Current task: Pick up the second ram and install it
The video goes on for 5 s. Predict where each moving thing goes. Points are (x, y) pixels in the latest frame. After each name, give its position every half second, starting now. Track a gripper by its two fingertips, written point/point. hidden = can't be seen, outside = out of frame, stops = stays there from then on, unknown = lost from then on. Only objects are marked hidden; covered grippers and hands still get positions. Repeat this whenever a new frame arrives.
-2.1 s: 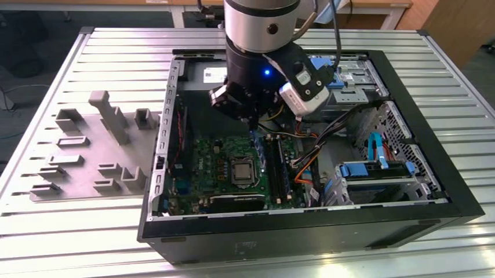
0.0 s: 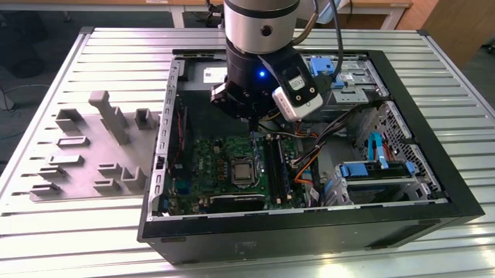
blue RAM stick: (254, 134) (254, 134) (255, 134) (259, 135) (263, 135) (266, 135) (270, 135) (271, 138) (272, 140) (274, 143) (275, 145)
gripper: (253, 138)/(252, 138) (254, 138)/(252, 138) (254, 138)/(252, 138) (254, 138)/(253, 138) (256, 138)/(255, 138) (262, 138)/(261, 138) (269, 138)/(268, 138) (274, 137)/(273, 138) (275, 138)/(273, 138) (275, 143)/(273, 143) (274, 146)/(273, 146)

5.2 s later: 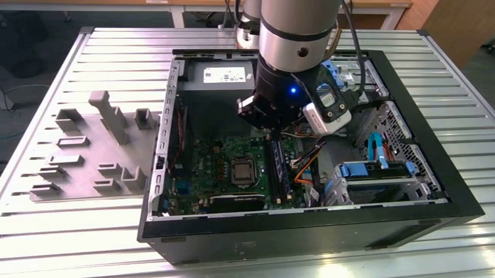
blue RAM stick: (275, 146) (275, 148) (275, 150) (274, 153) (274, 155) (274, 157) (274, 159) (274, 160) stops
gripper: (274, 147)/(273, 147) (274, 147)/(273, 147) (274, 149)/(272, 149) (273, 152)/(272, 152) (273, 154)/(272, 154) (273, 156)/(271, 156) (273, 158)/(272, 158) (274, 158)/(273, 158) (276, 160)/(275, 160) stops

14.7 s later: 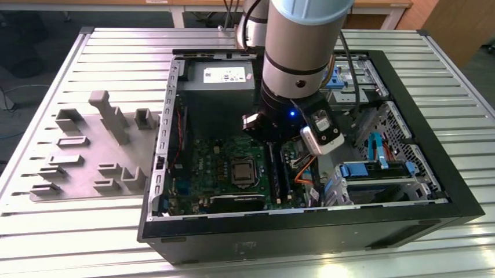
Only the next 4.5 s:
gripper: (277, 158)/(274, 158) (276, 158)/(275, 158) (276, 158)/(275, 158) (276, 158)/(275, 158) (275, 157)/(275, 157) (274, 151)/(274, 151) (273, 149)/(273, 149) stops

